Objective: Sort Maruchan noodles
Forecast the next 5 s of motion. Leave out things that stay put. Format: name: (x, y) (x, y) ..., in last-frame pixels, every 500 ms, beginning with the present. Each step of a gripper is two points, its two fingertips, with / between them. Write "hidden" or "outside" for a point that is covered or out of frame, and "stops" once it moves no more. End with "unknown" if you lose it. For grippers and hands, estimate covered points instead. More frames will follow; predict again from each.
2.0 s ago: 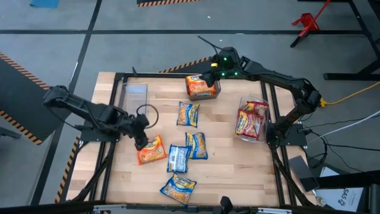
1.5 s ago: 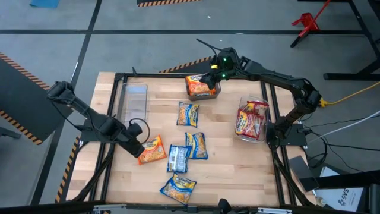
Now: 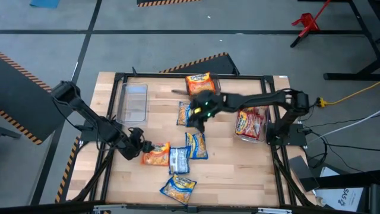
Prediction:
orange Maruchan noodle packet: (156, 154) (159, 158) (160, 159) (162, 158) (166, 152) (165, 134) (163, 120) (160, 109) (161, 106) (162, 104) (163, 103)
robot's left gripper: (149, 148)/(155, 149) (154, 152)/(159, 154) (157, 153)/(159, 154) (162, 152)/(162, 152) (163, 147)/(163, 147) (162, 132)/(162, 132) (158, 118)/(158, 118) (152, 104)/(152, 104) (152, 102)/(152, 102) (153, 103)/(153, 103) (157, 104)/(157, 104)
robot's right gripper: (186, 128)/(187, 124) (171, 147)/(174, 141) (171, 153)/(174, 146) (171, 154)/(173, 147) (169, 150)/(172, 143) (164, 133)/(165, 127) (171, 113)/(170, 107) (172, 108)/(171, 100) (170, 105)/(169, 95) (169, 104)/(168, 94) (168, 108)/(166, 98)

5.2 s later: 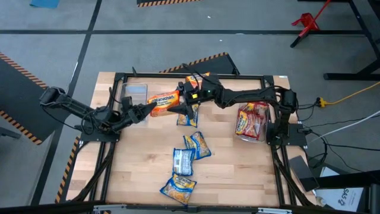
orange Maruchan noodle packet: (164, 103) (164, 103) (165, 97) (182, 93) (199, 88) (213, 85) stops
robot's left gripper: (157, 103)/(157, 103) (157, 101)/(157, 102) (150, 94)/(150, 96) (145, 90)/(145, 91) (143, 88)/(143, 89) (143, 88)/(144, 89) (143, 88)/(144, 89) (144, 89)/(145, 90) (145, 90)/(146, 91) (146, 93)/(146, 94) (146, 94)/(146, 96)
robot's right gripper: (167, 109)/(165, 99) (166, 105)/(165, 102) (167, 98)/(167, 98) (205, 67)/(205, 67) (218, 73)/(219, 73) (217, 82)/(217, 82) (218, 86)/(219, 86) (215, 82)/(220, 81) (214, 72)/(219, 71) (205, 54)/(209, 53) (200, 41)/(203, 39)

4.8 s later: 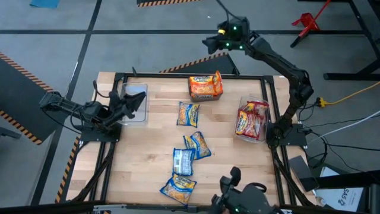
blue and yellow noodle packet: (198, 146) (198, 146) (198, 146) (198, 146) (198, 146) (198, 146) (196, 146) (194, 147) (186, 139) (164, 111) (140, 98)
robot's left gripper: (145, 93)/(146, 94) (150, 102)/(149, 104) (152, 122)/(150, 125) (154, 133)/(152, 136) (158, 139)/(156, 143) (159, 137)/(158, 140) (159, 135)/(158, 139) (159, 132)/(158, 135) (156, 126)/(155, 128) (145, 105)/(143, 107) (138, 97)/(135, 99)
robot's right gripper: (203, 41)/(206, 39) (196, 43)/(199, 41) (186, 53)/(187, 50) (187, 74)/(189, 71) (210, 126)/(211, 121) (202, 139)/(209, 133) (195, 143)/(203, 137) (195, 140)/(197, 139) (185, 133)/(185, 133) (167, 106)/(167, 106) (138, 91)/(138, 91)

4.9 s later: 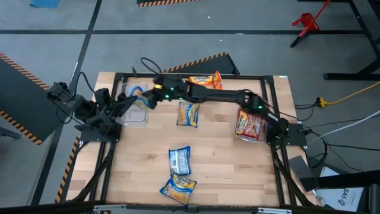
blue and yellow noodle packet: (140, 98) (138, 100) (138, 105) (138, 106) (138, 106) (138, 106) (138, 105) (140, 103) (139, 102) (135, 104) (137, 105)
robot's left gripper: (138, 97)/(135, 99) (138, 97)/(135, 100) (138, 97)/(135, 100) (140, 96)/(142, 98) (137, 102)/(139, 102) (135, 108)/(138, 109) (140, 108)/(143, 109) (144, 101)/(145, 101) (143, 95)/(143, 95) (130, 101)/(130, 101) (139, 101)/(140, 101)
robot's right gripper: (143, 93)/(143, 93) (140, 95)/(140, 95) (137, 90)/(140, 86) (158, 87)/(162, 80) (187, 89)/(191, 82) (193, 98)/(197, 90) (201, 102)/(204, 93) stops

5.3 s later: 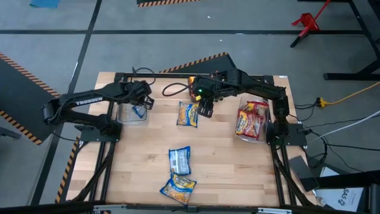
blue and yellow noodle packet: (138, 105) (138, 105) (138, 105) (138, 104) (137, 103) (134, 102) (139, 105) (145, 106) stops
clear plastic container: (133, 103) (133, 103) (133, 103) (133, 103) (133, 103) (133, 103) (135, 104) (139, 107) (143, 109) stops
robot's left gripper: (142, 99)/(143, 100) (136, 99)/(140, 101) (135, 105)/(142, 108) (137, 108)/(141, 109) (138, 107)/(138, 107) (124, 99)/(124, 99) (134, 107)/(135, 108) (147, 110)/(150, 112) (155, 109)/(159, 111) (135, 90)/(140, 90) (126, 85)/(132, 86)
robot's right gripper: (201, 103)/(204, 93) (202, 103)/(205, 93) (202, 103)/(205, 93) (202, 103)/(205, 93) (202, 103)/(205, 93) (201, 103)/(204, 93) (201, 104)/(203, 94) (201, 104)/(203, 94) (195, 102)/(197, 93) (158, 105)/(160, 96) (151, 104)/(154, 96)

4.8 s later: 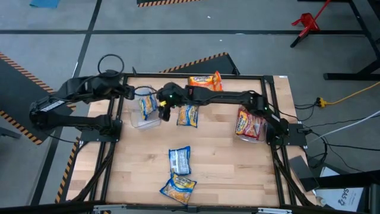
blue and yellow noodle packet: (148, 106) (147, 106) (148, 106) (148, 105) (149, 103) (149, 102) (150, 102) (152, 100) (155, 99) (157, 101) (157, 102)
clear plastic container: (144, 109) (144, 109) (144, 109) (144, 108) (145, 105) (146, 103) (147, 102) (149, 100) (152, 97) (155, 100) (156, 100)
robot's left gripper: (130, 88)/(134, 88) (124, 84)/(129, 84) (123, 85)/(129, 86) (123, 84)/(128, 86) (122, 84)/(128, 85) (121, 83)/(127, 84) (117, 82)/(122, 83) (116, 82)/(122, 82) (114, 80)/(120, 81) stops
robot's right gripper: (155, 107)/(158, 98) (154, 110)/(157, 102) (172, 92)/(176, 85) (158, 114)/(160, 106) (167, 102)/(170, 94) (154, 100)/(157, 92) (154, 105)/(157, 97) (159, 107)/(160, 99) (164, 101)/(165, 97) (160, 102)/(160, 101) (163, 100)/(163, 99)

